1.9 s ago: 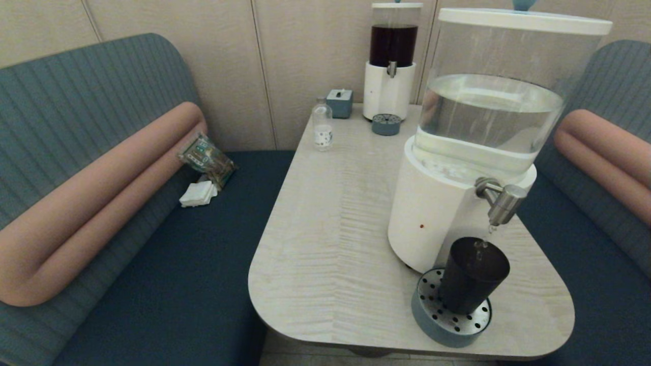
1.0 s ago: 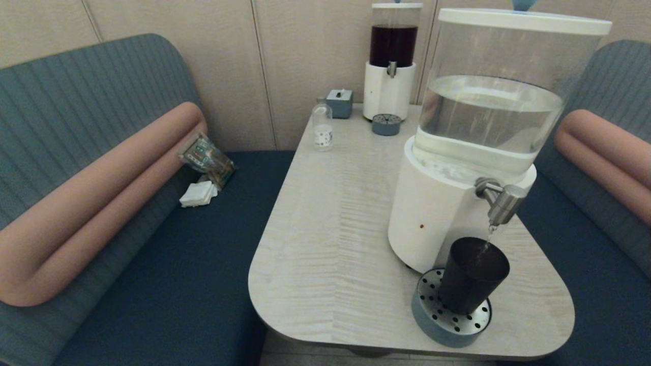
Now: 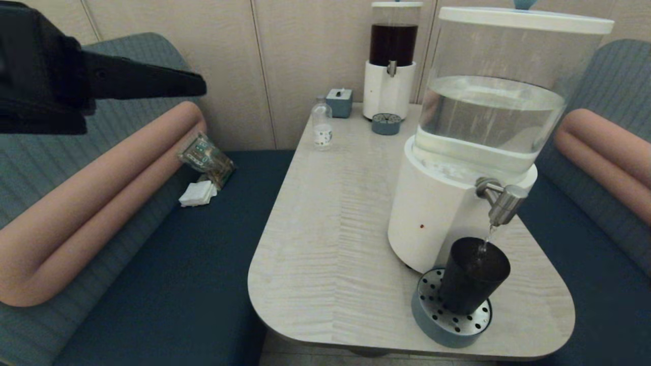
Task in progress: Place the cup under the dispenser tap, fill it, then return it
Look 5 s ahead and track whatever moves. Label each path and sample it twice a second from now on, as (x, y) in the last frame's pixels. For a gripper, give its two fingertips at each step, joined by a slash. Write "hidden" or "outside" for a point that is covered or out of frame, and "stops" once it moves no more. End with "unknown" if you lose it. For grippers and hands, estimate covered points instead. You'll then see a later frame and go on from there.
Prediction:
robot's left gripper: (199, 76)/(199, 76) (310, 160)/(310, 161) (397, 158)/(397, 159) (443, 178)/(443, 180) (444, 202)/(444, 203) (469, 187)/(469, 189) (482, 188)/(482, 190) (486, 185)/(487, 186) (488, 184)/(489, 185) (491, 179)/(492, 180) (490, 177)/(491, 178)

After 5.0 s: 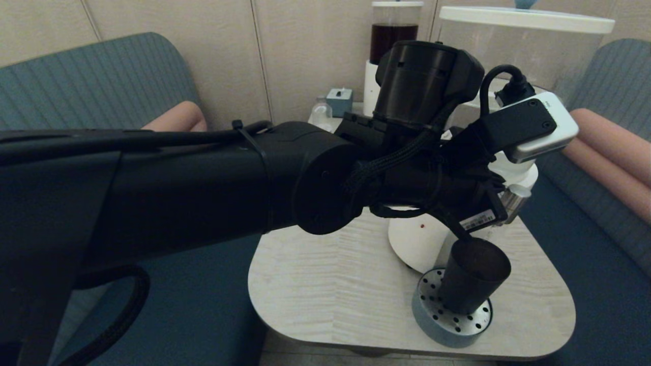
robot's left gripper: (490, 177)/(491, 178) (490, 179)/(491, 180) (494, 177)/(494, 178) (500, 175)/(500, 177) (502, 175)/(503, 177) (497, 154)/(497, 156) (419, 100)/(420, 101) (268, 162)/(268, 162) (301, 206)/(302, 207) (323, 250)/(324, 251) (355, 278)/(356, 280)

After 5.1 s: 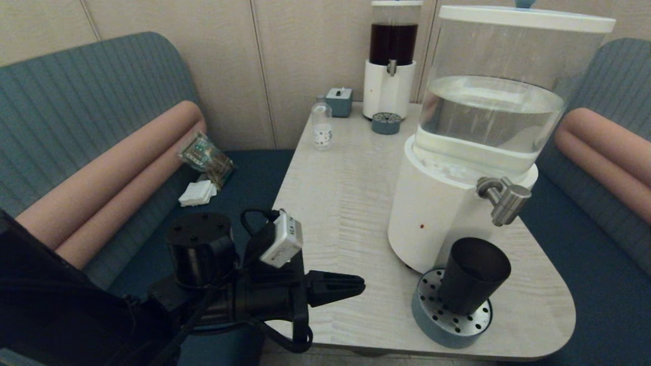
robot's left gripper: (362, 279)/(362, 280) (408, 291)/(408, 293) (434, 298)/(435, 300) (435, 294)/(436, 296) (435, 296)/(436, 297) (436, 293)/(437, 295) (431, 274)/(449, 304) (426, 266)/(456, 315) (430, 256)/(464, 310) (434, 251)/(470, 303) (434, 246)/(470, 296)

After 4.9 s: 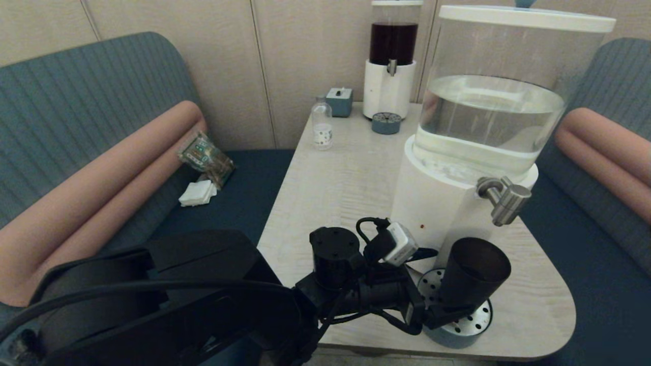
dark plastic cup: (474, 276) (474, 274) (475, 276) (475, 276) (472, 272) (472, 272) (472, 273) (452, 266) (390, 235) (328, 204) (302, 182)
robot's left gripper: (434, 249)/(470, 300) (436, 242)/(473, 290) (441, 242)/(479, 289) (447, 243)/(486, 292) (451, 240)/(491, 287) (464, 251)/(488, 280) (465, 245)/(490, 272) (452, 251)/(477, 278) (402, 235)/(423, 257) (326, 190)/(344, 202) (298, 170)/(314, 177)

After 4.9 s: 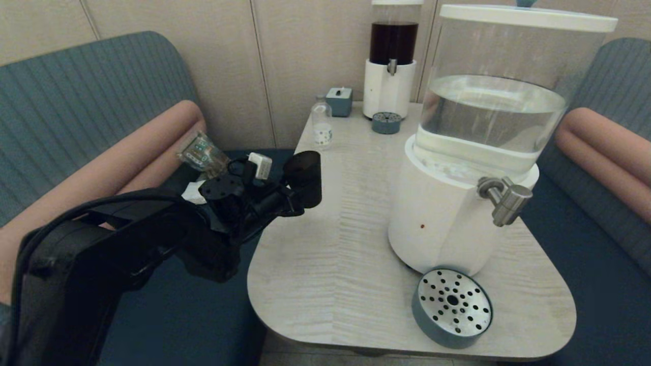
dark plastic cup: (303, 180) (295, 193) stops
robot's left gripper: (301, 169)/(317, 176) (292, 184)/(307, 190) (292, 186)/(307, 192) (292, 188)/(307, 195) (291, 188)/(306, 195) (289, 187)/(309, 197) (284, 191)/(310, 202) (268, 199)/(297, 211) (244, 205)/(269, 218) (208, 203)/(208, 203) (112, 177)/(113, 177)

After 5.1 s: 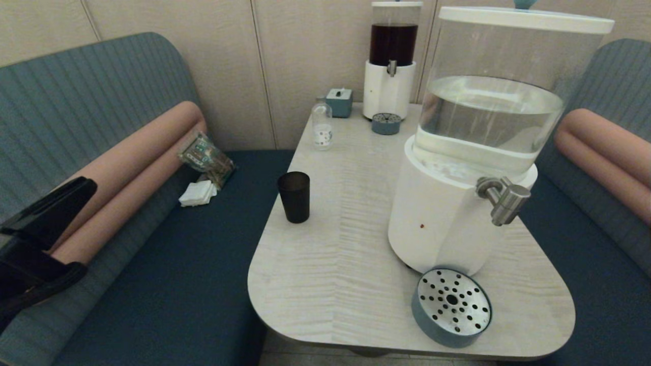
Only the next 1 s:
robot's left gripper: (83, 180)/(84, 180) outside outside

